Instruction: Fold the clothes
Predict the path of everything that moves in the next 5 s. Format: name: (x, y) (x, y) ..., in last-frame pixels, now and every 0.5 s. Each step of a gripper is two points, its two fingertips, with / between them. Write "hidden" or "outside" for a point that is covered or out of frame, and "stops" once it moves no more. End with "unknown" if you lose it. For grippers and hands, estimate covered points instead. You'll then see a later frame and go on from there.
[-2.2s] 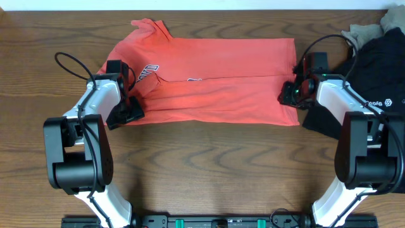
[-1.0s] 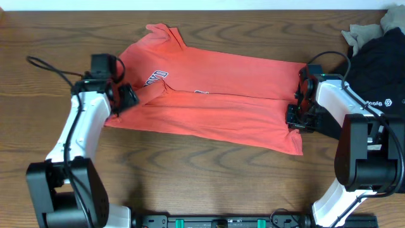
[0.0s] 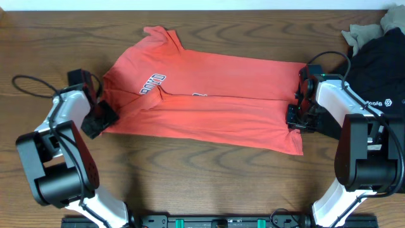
red t-shirt: (199, 96) (197, 104) (196, 113) (195, 116) (195, 116) (195, 116) (195, 116) (195, 116) (195, 116) (195, 117) (194, 120)
robot's left gripper: (99, 133)/(112, 122) (92, 157)/(104, 144) (85, 159)/(100, 142) (96, 92)/(123, 78) (127, 57)/(152, 49) (145, 51)/(151, 47) (148, 54)/(148, 54) (141, 54)/(141, 54) (136, 67)/(137, 67) (137, 72)/(138, 72) (137, 77)/(137, 77)
robot's right gripper: (291, 130)/(300, 132) (290, 137)/(300, 139) (291, 137)/(301, 140) (284, 101)/(307, 107) (282, 106)/(305, 112) (278, 101)/(300, 106) (277, 85)/(298, 89) (279, 67)/(300, 73) (280, 71)/(299, 78) (291, 73)/(293, 74) (299, 86)/(299, 86)

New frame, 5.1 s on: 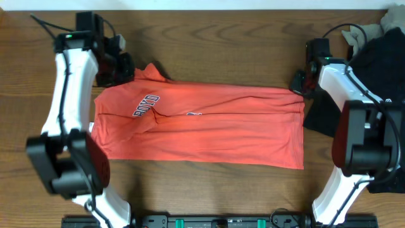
red t-shirt: (194, 121) (193, 128) (193, 129) stops
robot's left gripper: (133, 78)/(134, 78) (109, 101)/(110, 101) (97, 111)/(98, 111) (97, 114)/(108, 108) (131, 112)/(152, 107) (147, 127)/(147, 127) (125, 132)/(126, 132) (120, 139)/(125, 137) (110, 113)/(126, 105) (119, 109)/(134, 102) (125, 111)/(125, 110)
robot's right gripper: (300, 90)/(301, 91) (302, 110)/(304, 111) (303, 124)/(305, 124) (296, 126)/(307, 129) (295, 124)/(307, 128) (295, 124)/(307, 128) (295, 126)/(308, 129) stops

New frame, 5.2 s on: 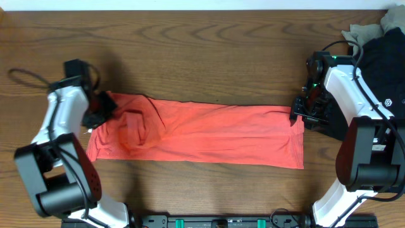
robot's left gripper: (107, 118)/(108, 117) (92, 131)/(98, 125) (99, 118)/(106, 112) (125, 121)/(133, 116) stops
robot's right gripper: (292, 125)/(310, 130) (292, 125)/(311, 130) (293, 123)/(315, 129) (287, 129)/(306, 133) (295, 136)/(303, 138) (297, 132)/(305, 134) (301, 136)/(301, 136) (288, 141)/(288, 141) (305, 148)/(326, 153) (288, 131)/(310, 137) (290, 142)/(298, 144)

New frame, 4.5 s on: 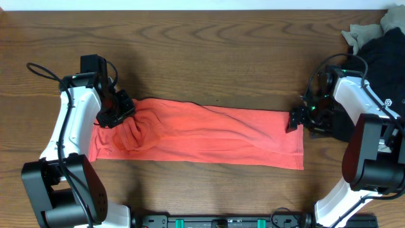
red t-shirt: (193, 133) (193, 133) (196, 130) (196, 128) (191, 128) (186, 129) stops
robot's left gripper: (124, 120)/(134, 113) (124, 120)/(134, 113) (122, 122)/(136, 114) (113, 129)/(130, 118) (113, 129)/(130, 118) (113, 129)/(130, 118) (113, 129)/(130, 118) (113, 129)/(130, 117) (113, 129)/(130, 117) (111, 130)/(132, 117) (105, 133)/(130, 122)
robot's right gripper: (288, 131)/(310, 137) (290, 142)/(298, 144) (297, 136)/(297, 136) (298, 105)/(298, 105) (241, 110)/(241, 110) (222, 123)/(222, 123) (206, 133)/(212, 131) (236, 116)/(241, 115) (213, 146)/(216, 144) (218, 138)/(222, 136) (246, 116)/(253, 115)

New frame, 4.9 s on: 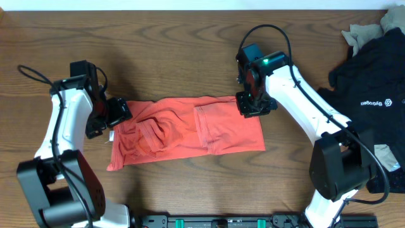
red t-shirt: (185, 129) (180, 129) (175, 130) (166, 130) (169, 131) (181, 132) (182, 132) (178, 131) stops
robot's left gripper: (103, 131)/(128, 119) (115, 143)/(137, 134) (130, 137)/(132, 137) (93, 128)/(95, 127) (143, 118)/(144, 118) (176, 125)/(178, 125) (185, 126)/(187, 126) (158, 117)/(159, 117) (151, 115)/(152, 115) stops
robot's right gripper: (245, 116)/(252, 115) (247, 116)/(254, 115) (249, 116)/(257, 115) (274, 111)/(281, 111) (277, 110)/(285, 110) (277, 111)/(285, 111) (275, 112)/(282, 112) (215, 126)/(224, 120) (176, 148)/(185, 136) (184, 131)/(184, 131) (187, 113)/(187, 113)

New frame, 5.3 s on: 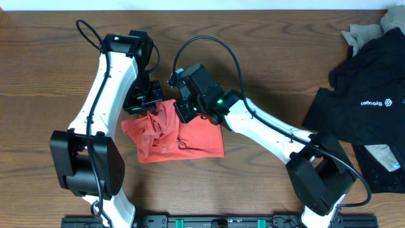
red t-shirt: (177, 130) (177, 130) (177, 130) (181, 130) (183, 130) (183, 130) (183, 131) (183, 131) (183, 132) (183, 132) (190, 130)
robot's left gripper: (151, 115)/(152, 115) (151, 115)/(152, 115) (151, 116)/(152, 115) (170, 117)/(171, 117) (196, 126)/(215, 126) (145, 99)/(165, 93) (100, 101)/(118, 88) (100, 103)/(118, 90) (116, 111)/(136, 98) (131, 109)/(152, 99) (140, 115)/(161, 106)
robot's right gripper: (174, 106)/(174, 106) (177, 104)/(177, 104) (199, 123)/(214, 116) (239, 108)/(256, 105) (253, 106)/(271, 105) (222, 106)/(236, 101) (168, 137)/(181, 121) (197, 157)/(210, 150) (228, 141)/(245, 138) (195, 102)/(212, 95) (218, 113)/(218, 113)

